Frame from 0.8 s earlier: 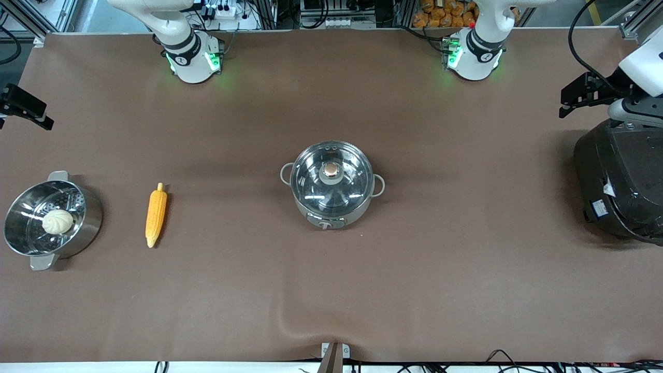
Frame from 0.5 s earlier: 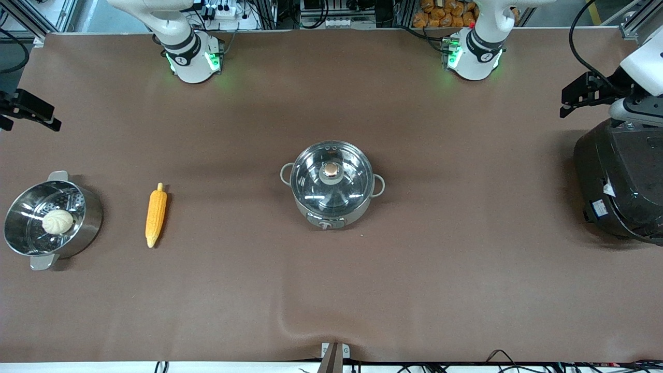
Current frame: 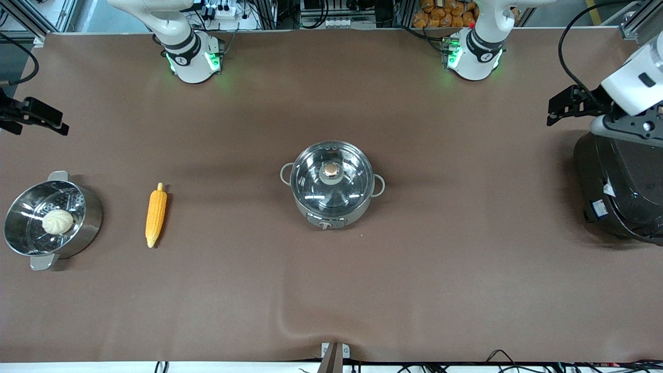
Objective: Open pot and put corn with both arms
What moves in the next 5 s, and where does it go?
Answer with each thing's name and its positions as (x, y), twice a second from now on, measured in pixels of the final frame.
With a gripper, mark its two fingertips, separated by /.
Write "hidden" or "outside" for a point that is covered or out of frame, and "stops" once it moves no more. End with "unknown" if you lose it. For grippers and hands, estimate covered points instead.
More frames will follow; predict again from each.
yellow corn cob: (155, 216) (155, 216) (155, 216) (155, 216) (157, 222) (143, 223) (154, 218) (180, 212) (207, 203) (250, 193) (303, 185)
glass lid with knob: (331, 177) (331, 177) (331, 177) (331, 177) (331, 177) (331, 177) (331, 177) (330, 179) (333, 183) (387, 201) (457, 224)
robot's left gripper: (548, 124)/(593, 132) (494, 142)/(533, 147) (414, 170)/(450, 166) (356, 188)/(387, 180) (324, 176)/(355, 168) (318, 181)/(348, 175) (313, 177)/(343, 171) (318, 174)/(334, 170) (315, 173)/(331, 170) (371, 195)/(387, 187) (468, 225)/(481, 214)
robot's right gripper: (25, 133)/(68, 133) (76, 172)/(113, 172) (129, 190)/(158, 190) (149, 202)/(176, 200) (155, 211)/(170, 209) (138, 213)/(152, 211) (150, 204)/(164, 201) (182, 197)/(195, 194) (199, 192)/(213, 189) (238, 180)/(251, 177) (314, 164)/(326, 163)

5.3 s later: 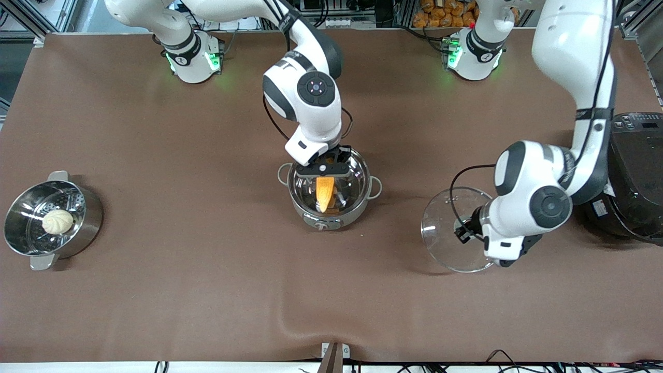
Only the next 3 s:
glass lid with knob: (463, 230) (457, 234) (451, 239) stops
robot's left gripper: (459, 232)/(472, 222) (450, 246)/(461, 236) (447, 242)/(458, 233) (447, 244)/(468, 226) (495, 212)/(527, 201) (538, 154)/(579, 151) (549, 118)/(595, 123)
robot's right gripper: (320, 165)/(332, 165) (320, 170)/(331, 170) (314, 171)/(341, 172) (258, 179)/(292, 181) (128, 180)/(165, 187) (44, 131)/(86, 134) (35, 120)/(78, 120)

